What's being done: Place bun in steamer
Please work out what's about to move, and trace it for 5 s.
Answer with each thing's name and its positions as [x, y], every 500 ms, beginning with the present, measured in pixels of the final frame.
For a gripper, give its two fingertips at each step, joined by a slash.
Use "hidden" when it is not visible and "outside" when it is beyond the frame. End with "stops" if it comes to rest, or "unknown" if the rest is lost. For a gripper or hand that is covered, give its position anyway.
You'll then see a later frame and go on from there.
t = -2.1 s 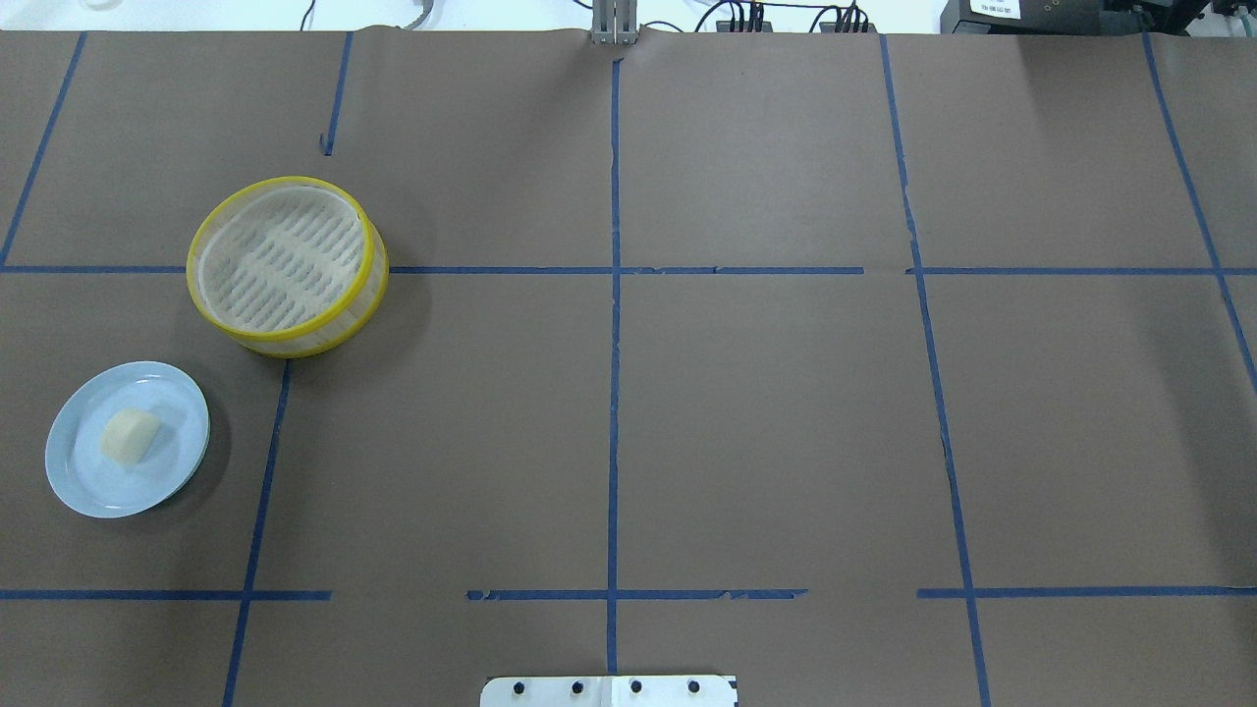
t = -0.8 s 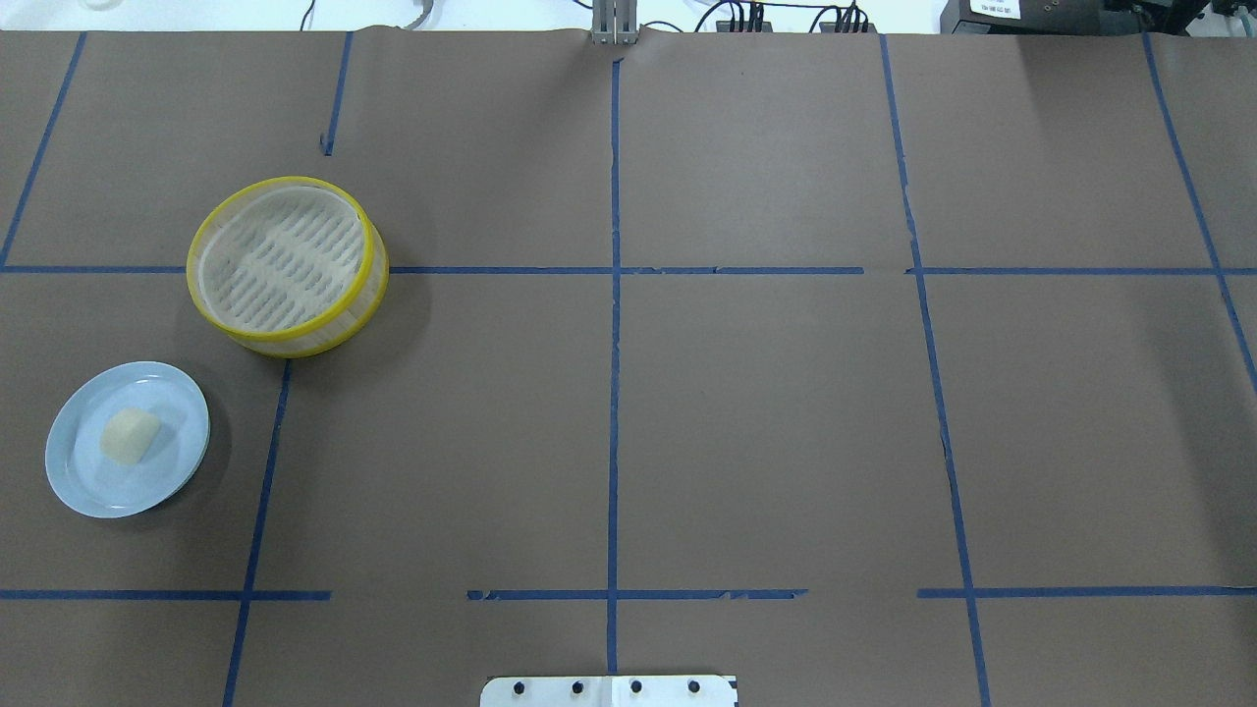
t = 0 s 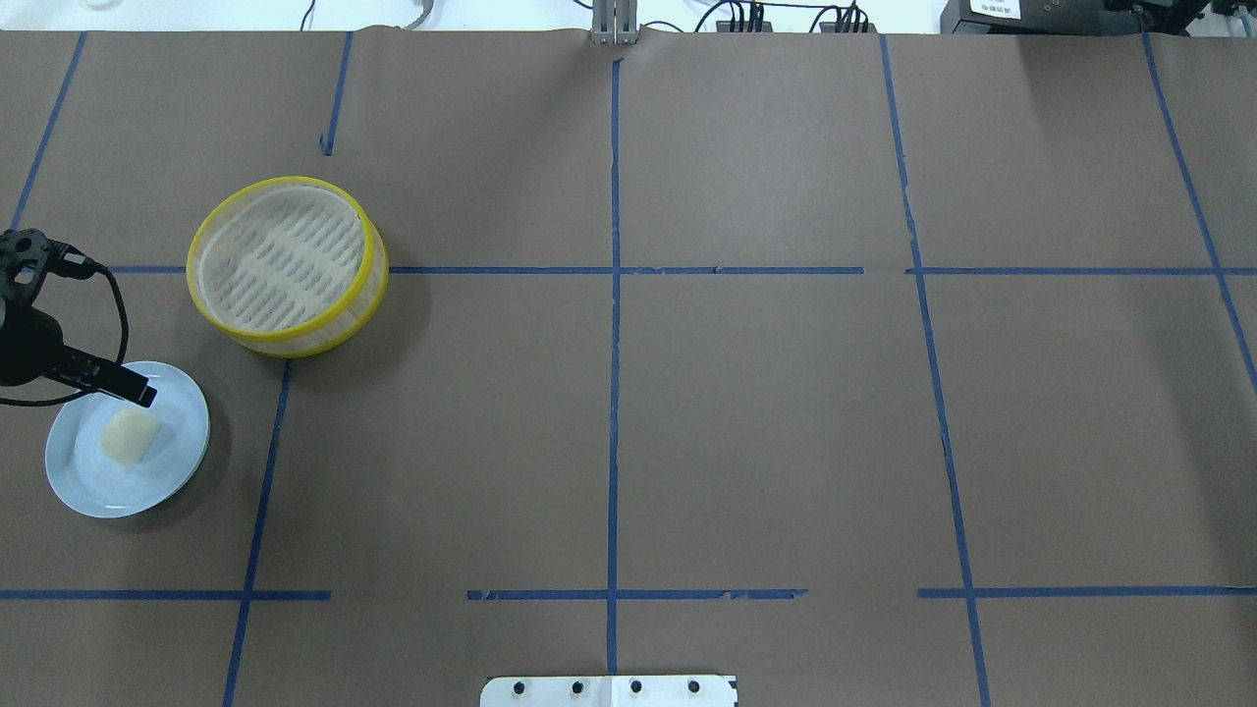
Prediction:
white bun: [130, 436] [130, 436] [130, 436] [130, 436] [130, 436] [134, 436] [139, 435] [153, 406] [183, 335] [244, 269] [268, 255]
robot's left gripper: [83, 378]/[146, 395] [93, 383]/[153, 403] [108, 406]/[163, 423] [99, 423]/[151, 441] [102, 431]/[152, 448] [112, 432]/[156, 447] [128, 434]/[155, 442] [144, 402]/[167, 411] [176, 344]/[200, 348] [239, 269]/[266, 269] [267, 254]/[294, 252]

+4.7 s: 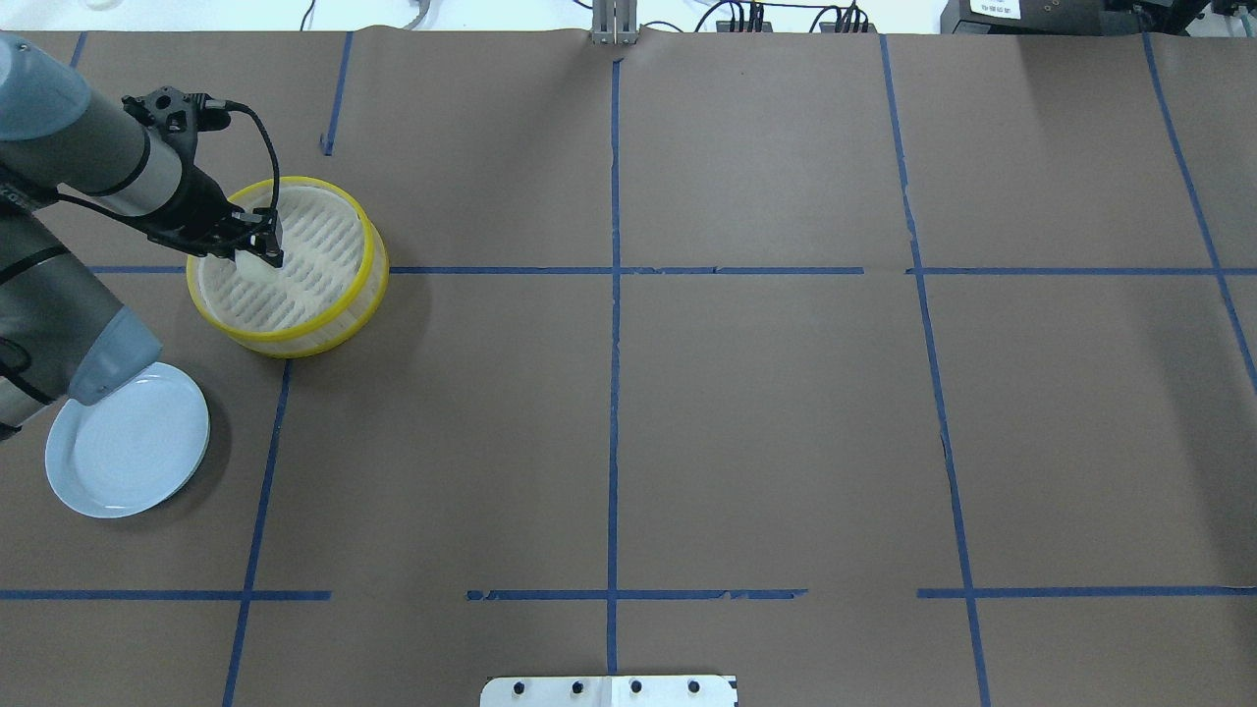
white bun: [255, 257] [274, 254] [278, 258] [280, 263] [284, 268] stops
robot's left gripper: [250, 261]/[276, 260] [270, 254]/[296, 252] [275, 260]/[301, 258] [273, 263]/[300, 261] [272, 271]/[301, 269] [275, 281]/[308, 278] [258, 275]/[319, 270] [206, 216]/[279, 208] [24, 190]/[103, 200] outside outside

